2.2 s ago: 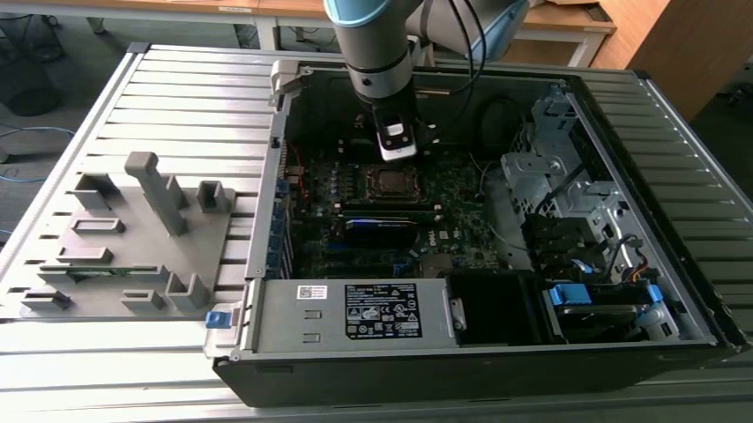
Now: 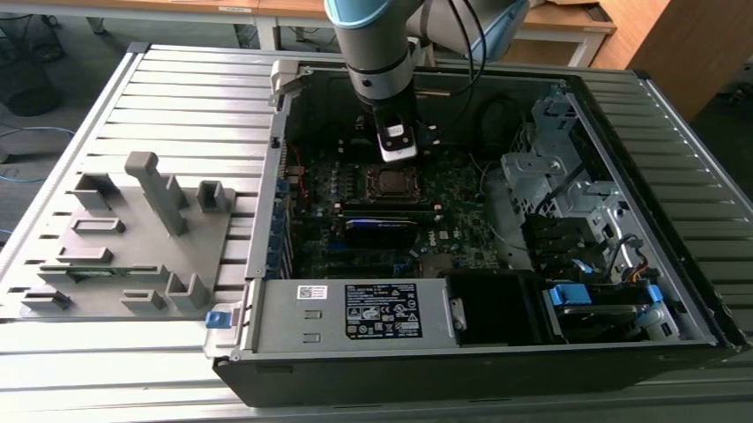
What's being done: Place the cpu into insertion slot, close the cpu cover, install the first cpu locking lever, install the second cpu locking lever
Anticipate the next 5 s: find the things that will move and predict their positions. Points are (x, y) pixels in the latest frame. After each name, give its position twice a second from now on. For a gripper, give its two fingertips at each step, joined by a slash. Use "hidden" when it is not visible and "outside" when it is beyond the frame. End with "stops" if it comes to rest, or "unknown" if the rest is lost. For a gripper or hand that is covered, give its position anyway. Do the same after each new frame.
gripper: (405, 162)/(405, 161) (406, 156)/(406, 156) (407, 150)/(407, 150) (407, 149)/(407, 149) (403, 150)/(403, 150) (394, 153)/(394, 152) (388, 154)/(388, 154) (389, 154)/(389, 154) (391, 155)/(391, 155) stops

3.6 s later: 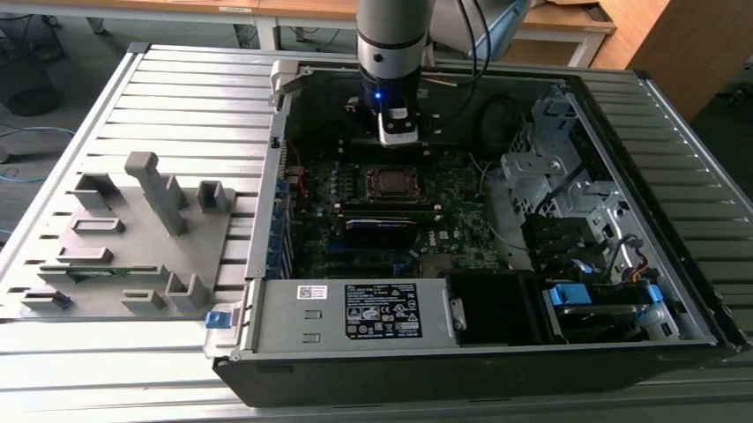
gripper: (390, 154)/(389, 154) (391, 155)/(391, 155) (391, 158)/(391, 158) (392, 161)/(391, 161) (392, 165)/(392, 165) (393, 166)/(393, 166) (397, 167)/(397, 166) (399, 167)/(399, 167) (399, 169)/(399, 169) (400, 173)/(399, 173) (400, 176)/(399, 176)

